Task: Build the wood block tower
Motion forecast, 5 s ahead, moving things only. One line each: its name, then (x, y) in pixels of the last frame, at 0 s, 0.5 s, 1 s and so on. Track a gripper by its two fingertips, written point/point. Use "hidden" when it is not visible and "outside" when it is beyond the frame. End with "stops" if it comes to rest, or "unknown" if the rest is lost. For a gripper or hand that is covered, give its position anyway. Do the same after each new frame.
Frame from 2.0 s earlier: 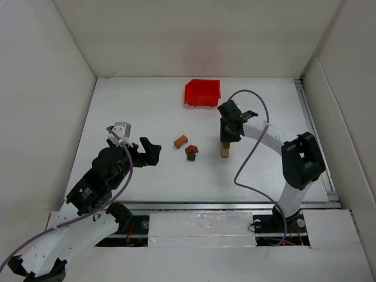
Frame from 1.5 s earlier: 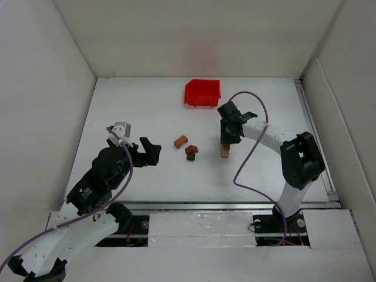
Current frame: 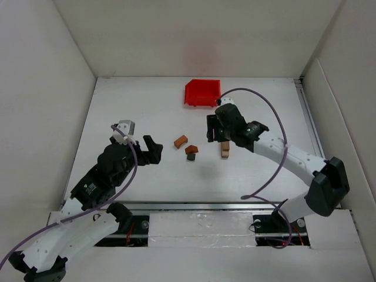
small dark cube: (191, 157) hidden hidden (191, 157) (191, 157) hidden (203, 132) (205, 139) (209, 147) stops
robot's left gripper: (140, 145)/(162, 145) (168, 148)/(190, 147) (188, 155)/(206, 157) (185, 151)/(201, 152) (190, 155)/(196, 155) (191, 152)/(197, 153) (198, 126)/(205, 125) (204, 133)/(208, 131) (209, 141)/(213, 140) stops
robot's right gripper: (209, 135)/(222, 133) (221, 130)/(234, 129) (223, 132)/(236, 132) (221, 131)/(234, 130) (221, 132)/(233, 131) (221, 135)/(233, 133) (221, 146)/(227, 134) (214, 156)/(218, 138) (207, 151)/(210, 133) (211, 148)/(213, 135) (209, 146)/(211, 137)

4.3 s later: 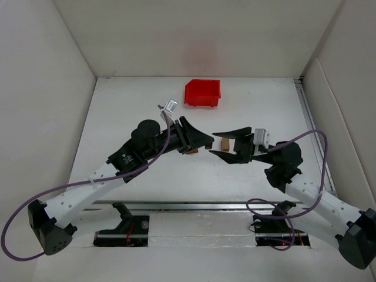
small dark cube: (209, 146) (210, 145) (210, 144) (210, 141) (210, 137) (210, 136) (210, 143) stops
robot's right gripper: (209, 149)/(212, 134) (209, 147)/(212, 135) (210, 146)/(212, 137) (210, 146)/(211, 137) (209, 141)/(211, 132) (210, 142)/(212, 134) (208, 148)/(210, 140) (208, 145)/(209, 138) (207, 145)/(209, 137) (204, 151)/(209, 131) (211, 152)/(215, 136)

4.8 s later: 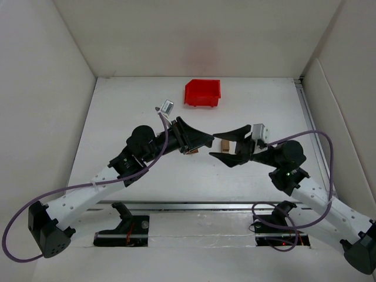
small dark cube: (209, 144) (209, 144) (209, 145) (210, 144) (209, 143) (219, 129) (230, 131) hidden hidden hidden hidden
robot's left gripper: (211, 138)/(213, 136) (211, 139)/(213, 137) (212, 139)/(213, 138) (212, 140)/(214, 138) (209, 141)/(216, 136) (171, 133)/(188, 124) (130, 148)/(152, 144) stops
robot's right gripper: (209, 151)/(213, 135) (209, 150)/(212, 135) (209, 150)/(212, 136) (209, 146)/(211, 137) (207, 145)/(209, 137) (217, 131)/(221, 127) (230, 128)/(236, 128) (225, 134)/(232, 134) (226, 136)/(232, 137) (224, 139)/(230, 139) (225, 141)/(231, 141)

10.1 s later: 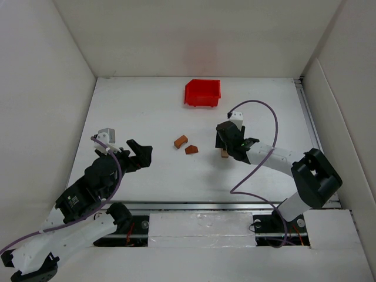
orange arch block: (181, 142) (181, 142) (181, 142) (181, 142) (181, 142) hidden hidden (198, 148) (185, 179) (189, 184) (190, 186)
robot's left gripper: (129, 150)/(151, 146) (140, 150)/(163, 148) (157, 146)/(180, 142) (151, 141)/(172, 137) (169, 141)/(186, 144) (178, 140)/(185, 142) (183, 142)/(188, 143) (195, 148)/(200, 152) (184, 178)/(185, 185) (190, 183)/(190, 189) (190, 185)/(190, 191)
robot's right gripper: (220, 139)/(234, 140) (219, 129)/(234, 129) (204, 134)/(218, 129) (206, 129)/(221, 123) (206, 133)/(221, 125) (206, 135)/(220, 127) (208, 134)/(222, 126) (218, 147)/(226, 130) (210, 179)/(205, 161) (201, 176)/(199, 163) (195, 186)/(193, 174)

